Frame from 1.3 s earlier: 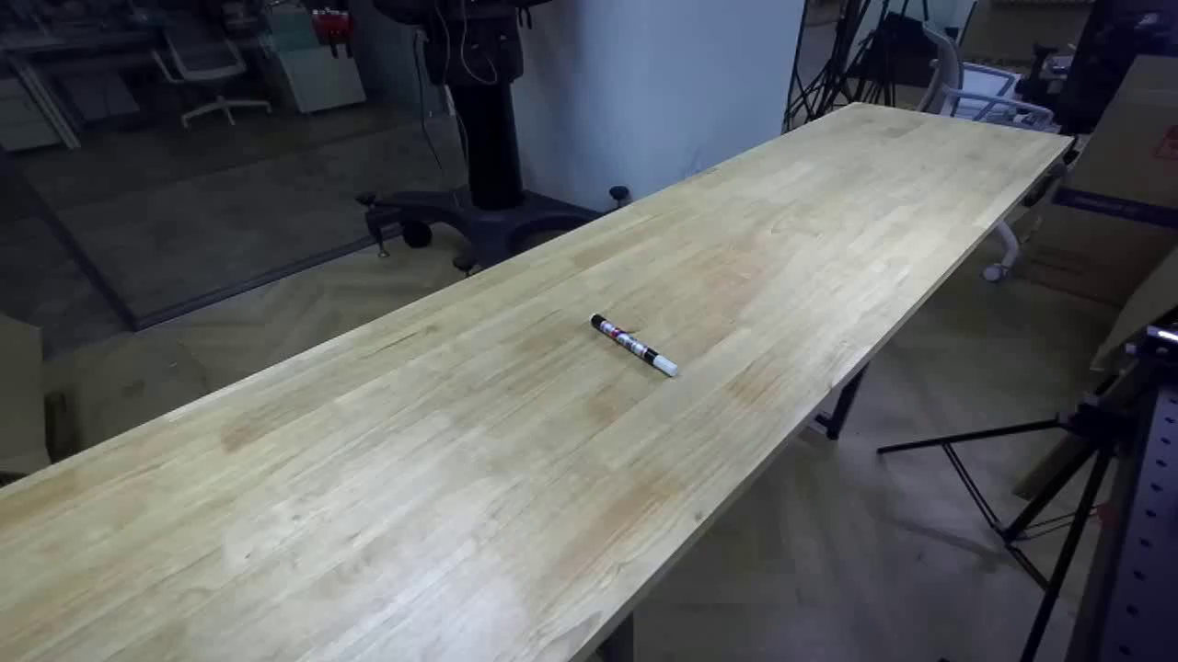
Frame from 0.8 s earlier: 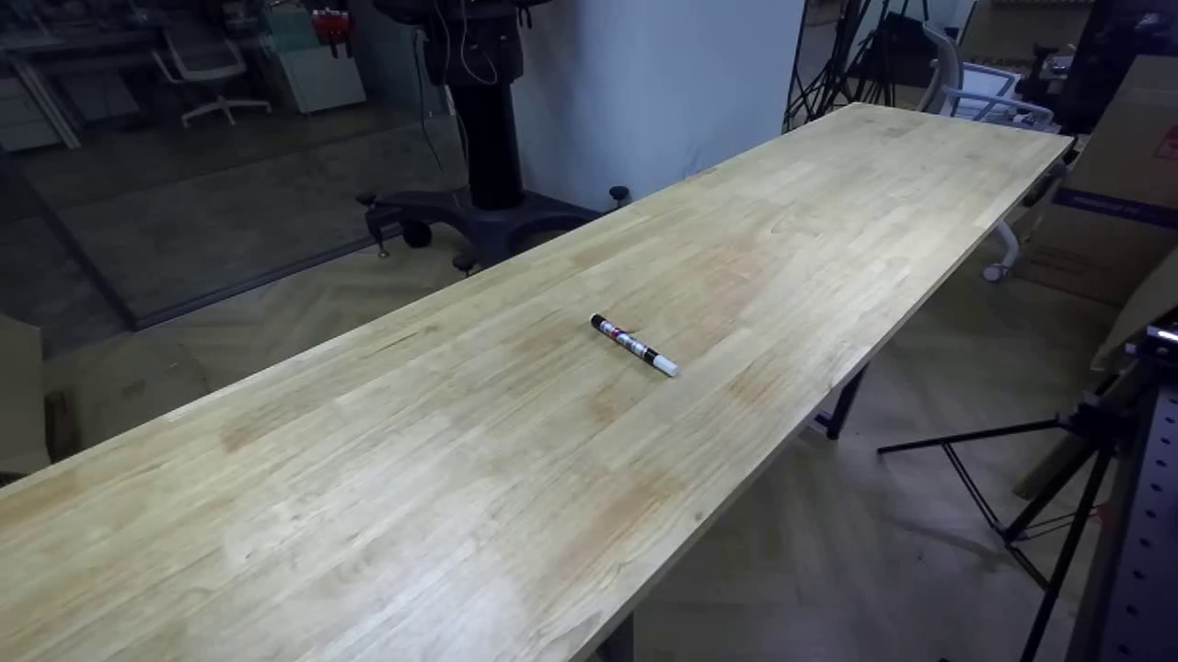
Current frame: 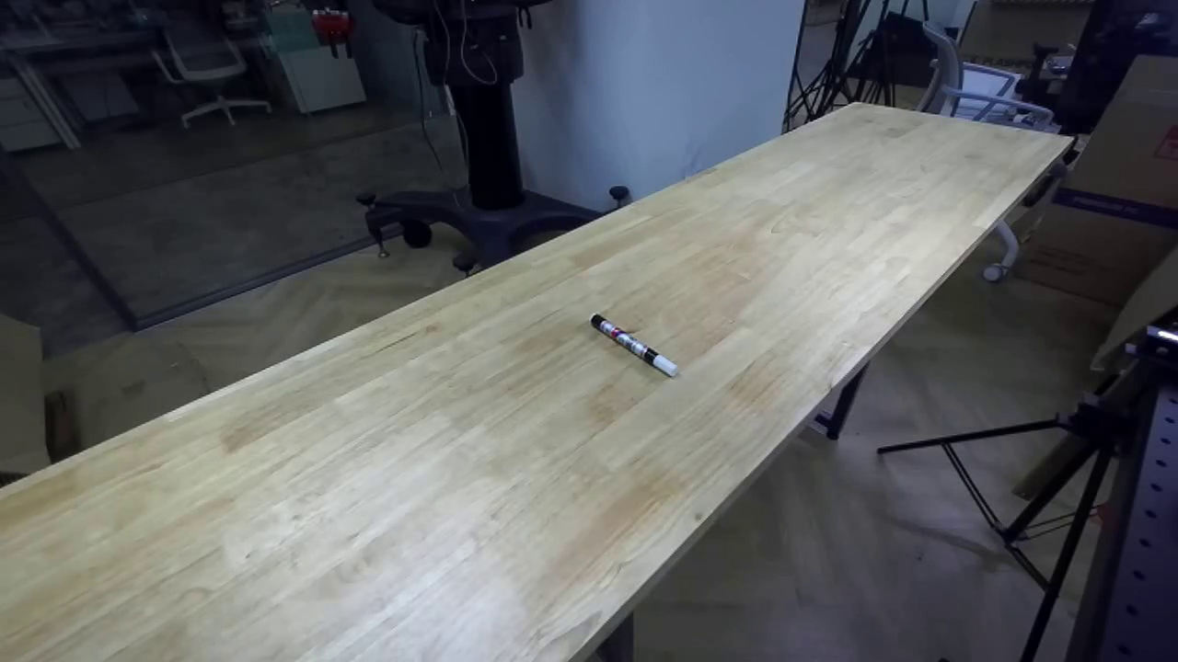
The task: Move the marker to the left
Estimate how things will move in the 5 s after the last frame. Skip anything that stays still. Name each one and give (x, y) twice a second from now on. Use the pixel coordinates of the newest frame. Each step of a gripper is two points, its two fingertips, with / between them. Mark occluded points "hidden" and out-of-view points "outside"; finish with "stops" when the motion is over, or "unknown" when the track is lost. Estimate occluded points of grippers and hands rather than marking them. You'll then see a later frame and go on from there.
gripper: outside outside outside (789, 32)/(739, 63) (709, 163)/(661, 184) (647, 213)/(602, 247) (647, 228)/(604, 263) (669, 283)/(630, 321) (686, 313)/(649, 351) (666, 311)/(631, 348) (643, 324)/(622, 346)

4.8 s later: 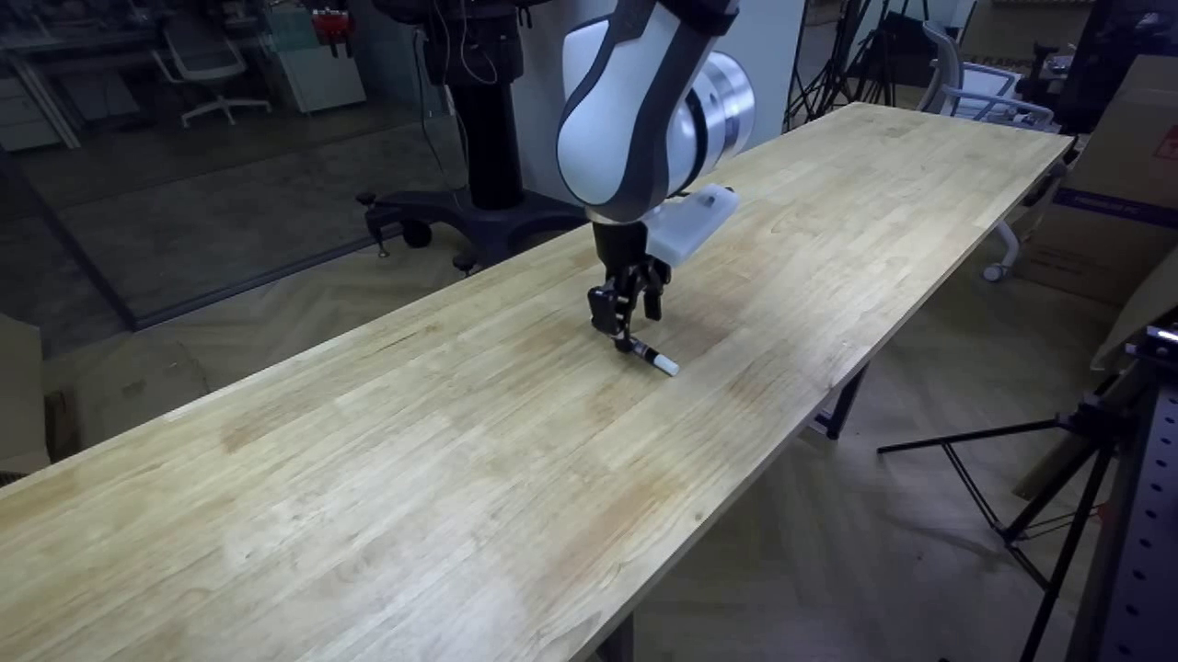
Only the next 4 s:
black and white marker: (633, 346) (644, 337) (616, 352) (579, 385) (562, 407) (583, 428) (626, 455) (654, 447) (663, 441)
gripper: (653, 319)/(624, 348) (632, 326)/(622, 337) (617, 332)/(610, 339) (550, 376)/(541, 385) (541, 396)/(531, 406) (550, 396)/(539, 405) (606, 437)/(594, 447) (634, 419)/(623, 429) (655, 392)/(616, 425)

